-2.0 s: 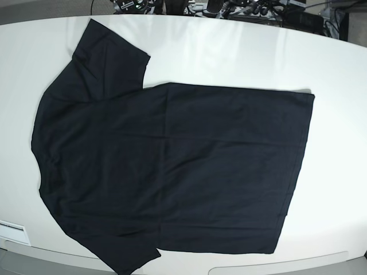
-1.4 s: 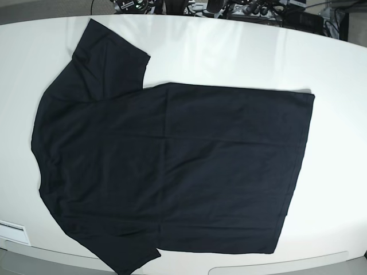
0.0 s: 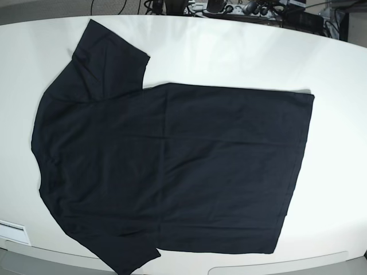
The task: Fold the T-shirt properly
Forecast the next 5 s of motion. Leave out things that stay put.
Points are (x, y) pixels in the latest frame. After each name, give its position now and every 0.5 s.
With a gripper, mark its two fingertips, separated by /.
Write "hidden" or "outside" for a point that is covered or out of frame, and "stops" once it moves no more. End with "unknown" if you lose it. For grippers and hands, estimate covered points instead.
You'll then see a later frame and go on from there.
black T-shirt: (161, 158) (161, 158) (161, 158) (160, 158) (160, 159) (160, 162) (160, 163) (164, 147) (154, 124) (153, 119) (151, 137)
robot's left gripper: outside (267, 9)/(267, 8) (284, 73)/(284, 73) (296, 93)/(295, 73) (286, 93)/(286, 90) (288, 97)/(288, 96) (289, 99)/(289, 98) (290, 93)/(290, 92) (295, 76)/(295, 75) (293, 84)/(293, 83) (289, 127)/(289, 126)
robot's right gripper: outside outside (119, 57)/(118, 58) (117, 62)/(116, 62) (117, 59)/(105, 67) (106, 61)/(87, 73) (92, 71)/(91, 72) (85, 55)/(83, 56) (54, 20)/(52, 20) (47, 28)/(46, 29) (56, 100)/(54, 101)

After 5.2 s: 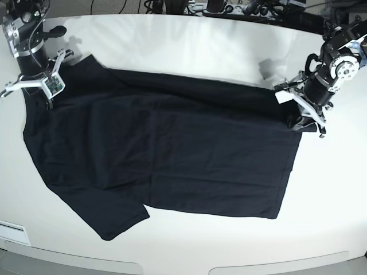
black T-shirt: (150, 144) (150, 145) (150, 146) (150, 146) (150, 148) (150, 132) (149, 104) (149, 87) stops
robot's left gripper: (288, 133)/(288, 132) (282, 137)/(282, 136) (280, 145)/(279, 144) (282, 138)/(281, 138) (259, 142)/(259, 141) (258, 109)/(258, 108) (261, 67)/(261, 67) (266, 73)/(265, 73) (311, 170)/(311, 170) (307, 164)/(306, 164) (280, 151)/(267, 150)
robot's right gripper: (54, 107)/(53, 108) (52, 123)/(51, 124) (46, 131)/(45, 132) (55, 121)/(54, 121) (65, 107)/(64, 107) (65, 80)/(64, 80) (52, 43)/(51, 44) (33, 61)/(32, 61) (26, 80)/(22, 82) (26, 79)/(22, 80) (21, 90)/(16, 91)

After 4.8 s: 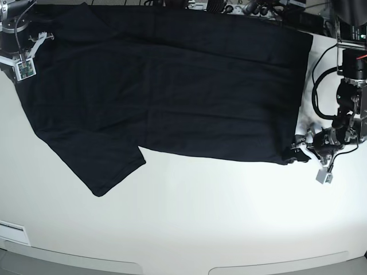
black T-shirt: (150, 87) (150, 87) (151, 87) (152, 87) (153, 88) (158, 98) (161, 100) (164, 91) (159, 73) (159, 72) (159, 69)
robot's left gripper: (298, 156)/(284, 156) (276, 147)/(276, 147) (275, 148)/(275, 148) (275, 148)/(274, 147) (276, 157)/(275, 157) (277, 173)/(277, 173) (289, 170)/(288, 169) (299, 162)/(298, 162) (290, 108)/(290, 107) (298, 98)/(298, 97) (300, 86)/(300, 86)
robot's right gripper: (22, 81)/(18, 83) (38, 115)/(23, 120) (39, 168)/(29, 167) (65, 163)/(59, 158) (84, 164)/(83, 164) (86, 204)/(85, 205) (68, 181)/(67, 181) (58, 135)/(57, 136) (53, 113)/(52, 114) (47, 108)/(46, 109) (48, 89)/(47, 90)

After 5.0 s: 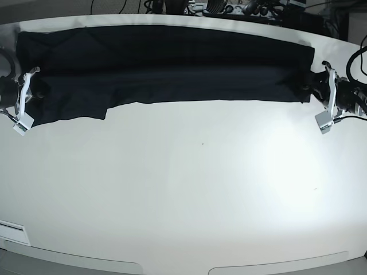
black T-shirt: (159, 69) (158, 69) (158, 69) (126, 86) (136, 85) (136, 85) (136, 85) (136, 85) (136, 85) (144, 89) (164, 94)
robot's left gripper: (300, 86)/(300, 86) (311, 90)/(302, 77) (326, 119)/(314, 106) (327, 124)/(314, 113) (333, 128)/(319, 118) outside/(354, 137) (331, 81)/(319, 82) (307, 85)/(295, 87) (269, 85)/(258, 85) (275, 98)/(274, 98) (301, 105)/(300, 105)
robot's right gripper: (48, 89)/(47, 90) (62, 85)/(52, 100) (92, 91)/(91, 92) (62, 98)/(61, 98) (73, 109)/(55, 110) (47, 119)/(29, 119) (17, 114)/outside (15, 111)/outside (15, 110)/outside (27, 117)/(13, 118) (54, 107)/(53, 107)

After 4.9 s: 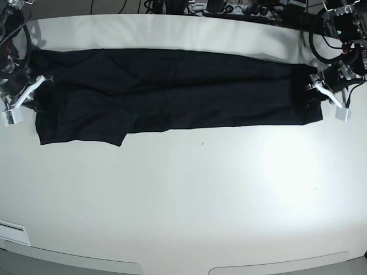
black T-shirt: (166, 93) (155, 96) (144, 99) (134, 101) (129, 101) (128, 101) (130, 102) (132, 104) (133, 105) (133, 107) (111, 118)
robot's left gripper: (302, 105)/(301, 105) (295, 107)/(295, 107) (280, 117)/(279, 117) (215, 108)/(215, 107) (198, 118)/(192, 110) (196, 123)/(187, 112) (196, 112)/(195, 112) (213, 107)/(213, 107) (219, 114)/(219, 114) (220, 118)/(220, 118) (226, 127)/(225, 126)
robot's right gripper: (44, 114)/(43, 115) (60, 104)/(59, 105) (59, 104)/(59, 104) (59, 103)/(59, 103) (62, 102)/(56, 103) (63, 101)/(52, 104) (65, 105)/(53, 108) (39, 146)/(22, 147) (51, 109)/(41, 106) (83, 102)/(77, 102) (49, 120)/(47, 120)

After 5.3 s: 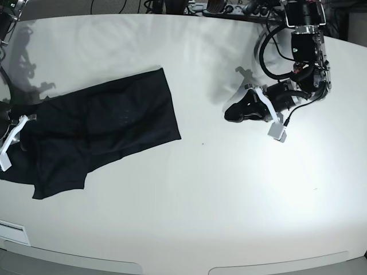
black T-shirt: (83, 131) (115, 127) (134, 120) (135, 116) (135, 116) (141, 120) (145, 121) (146, 119) (147, 120) (153, 124) (166, 131)
robot's left gripper: (232, 122)/(231, 122) (226, 107)/(226, 107) (216, 104)/(216, 103) (219, 103)/(218, 103) (221, 102)/(221, 102) (222, 102)/(222, 102) (213, 100)/(213, 100) (160, 86)/(160, 86) (141, 85)/(141, 84) (185, 109)/(184, 109) (208, 157)/(207, 156)
robot's right gripper: (33, 147)/(30, 148) (86, 140)/(83, 142) (152, 113)/(133, 130) (196, 74)/(183, 103) (153, 106)/(153, 107) (172, 126)/(171, 127) (196, 151)/(195, 151) (148, 179)/(147, 180) (129, 176)/(128, 176) (114, 141)/(113, 142) (120, 102)/(119, 103)

